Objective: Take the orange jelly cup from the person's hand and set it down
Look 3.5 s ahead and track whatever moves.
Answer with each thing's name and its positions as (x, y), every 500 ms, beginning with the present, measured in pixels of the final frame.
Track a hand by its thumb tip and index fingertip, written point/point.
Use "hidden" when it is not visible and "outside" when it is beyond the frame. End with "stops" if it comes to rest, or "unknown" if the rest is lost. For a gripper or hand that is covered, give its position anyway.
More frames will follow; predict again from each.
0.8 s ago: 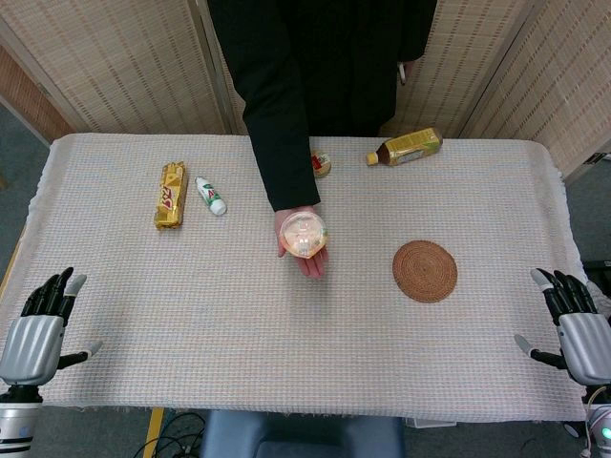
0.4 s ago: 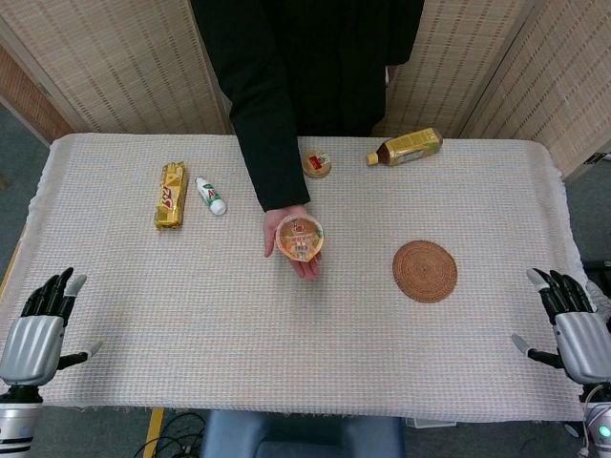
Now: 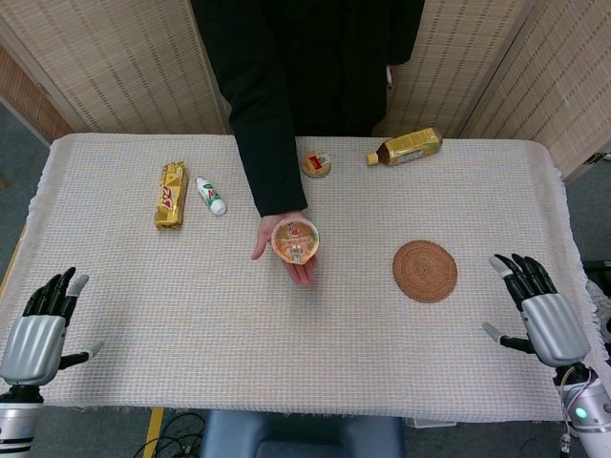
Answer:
orange jelly cup: (295, 240) (304, 247) (300, 252) (299, 250) (338, 247) (364, 257) (364, 270) (362, 274)
left robot hand: (103, 343)/(87, 276) (97, 347)/(80, 281) (84, 353)/(63, 285) (78, 355)/(56, 288) (82, 354)/(61, 288) stops
right robot hand: (483, 324)/(491, 258) (390, 298)/(369, 232) (330, 290)/(303, 228) (308, 278)/(279, 225) (346, 272)/(319, 223) (370, 280)/(346, 231) (381, 284)/(361, 235) (397, 277)/(382, 227)
person's outstretched hand: (253, 259)/(297, 283) (264, 265)/(308, 288) (258, 268)/(303, 292) (255, 269)/(301, 293) (254, 266)/(300, 291) stops

